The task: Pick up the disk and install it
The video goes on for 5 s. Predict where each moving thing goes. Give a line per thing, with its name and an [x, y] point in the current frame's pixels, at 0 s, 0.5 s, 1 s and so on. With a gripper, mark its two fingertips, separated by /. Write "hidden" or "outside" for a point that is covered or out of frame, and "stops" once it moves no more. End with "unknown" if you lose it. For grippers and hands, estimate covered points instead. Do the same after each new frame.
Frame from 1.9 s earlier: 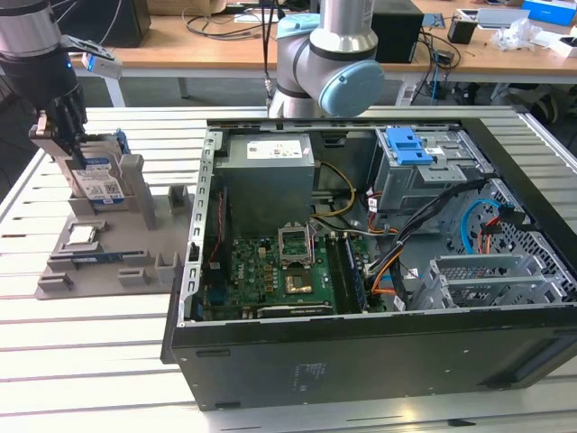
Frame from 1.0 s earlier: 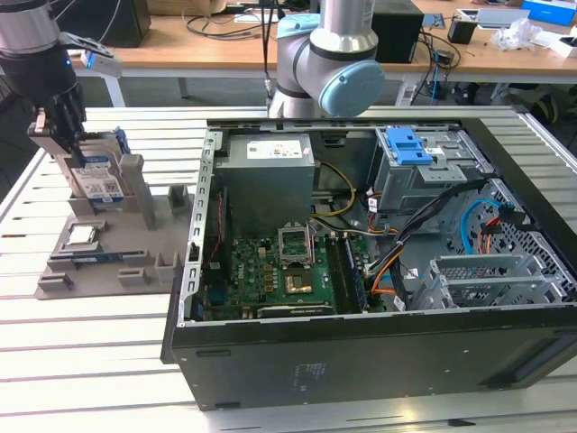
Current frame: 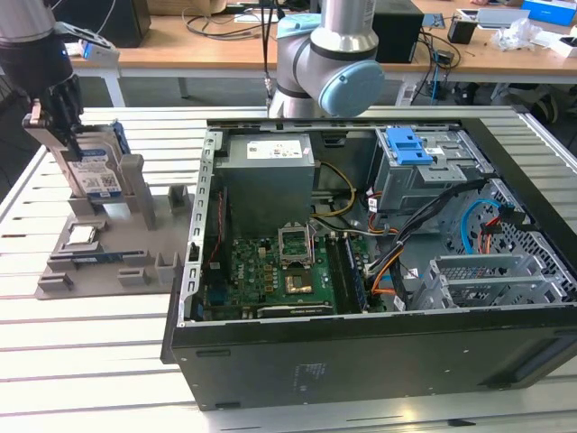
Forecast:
hard disk in blue caddy: [94, 162] [93, 160] [91, 156] [90, 153] [89, 150] [87, 146] [85, 141] [83, 136] [81, 130] [79, 125] [77, 121]
black robot gripper: [73, 160]/[78, 150] [71, 157]/[77, 147] [70, 154]/[75, 145] [68, 150]/[73, 141] [66, 147]/[71, 137] [64, 143]/[69, 133] [61, 137]/[67, 127] [58, 131]/[64, 121] [55, 125]/[62, 116] [53, 119]/[59, 110] [50, 114]/[56, 105]

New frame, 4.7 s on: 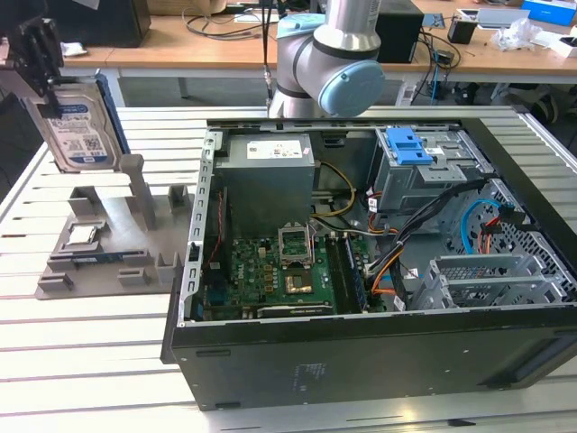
hard disk in blue caddy: [78, 124] [77, 119] [74, 114] [72, 109] [70, 104] [68, 100] [66, 95] [64, 89] [61, 83] [58, 76] [56, 69]
black robot gripper: [51, 117]/[58, 108] [49, 112]/[55, 103] [46, 107]/[52, 98] [43, 102]/[50, 93] [41, 97]/[47, 88] [38, 91]/[44, 83] [35, 86]/[42, 78] [32, 80]/[39, 72] [29, 73]/[36, 65] [25, 66]/[32, 58] [21, 59]/[28, 51]

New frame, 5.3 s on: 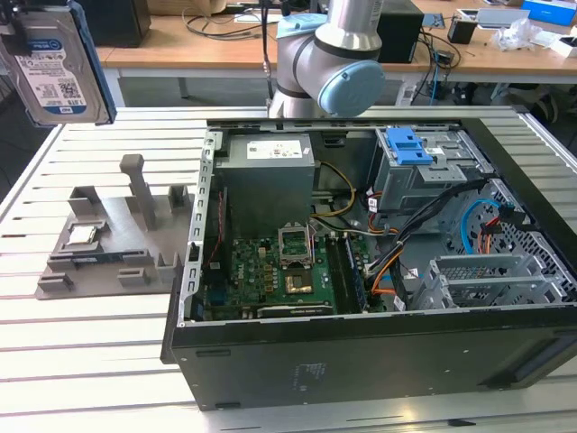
hard disk in blue caddy: [54, 65] [51, 56] [47, 47] [44, 37] [40, 27] [36, 17] [33, 10] [35, 8] [43, 8] [67, 8] [89, 8]
black robot gripper: [19, 54]/[26, 46] [14, 45]/[22, 38] [10, 35]/[18, 28] [7, 24]/[13, 18] [3, 13]/[8, 8] [0, 5]/[4, 0] outside outside outside outside outside

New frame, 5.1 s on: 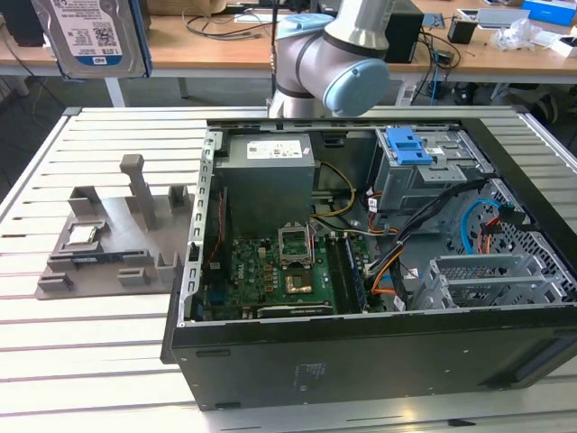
hard disk in blue caddy: [93, 8] [113, 8] [131, 8] [147, 7] [160, 7] [166, 7] [173, 7] [182, 7] [195, 7] [208, 7] [222, 7]

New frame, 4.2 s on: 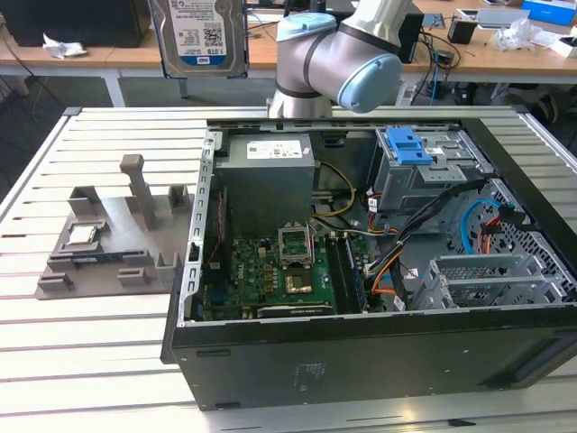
hard disk in blue caddy: [200, 7] [214, 7] [228, 7] [242, 7] [255, 7] [269, 7] [280, 8] [289, 9] [295, 11] [301, 12] [307, 14]

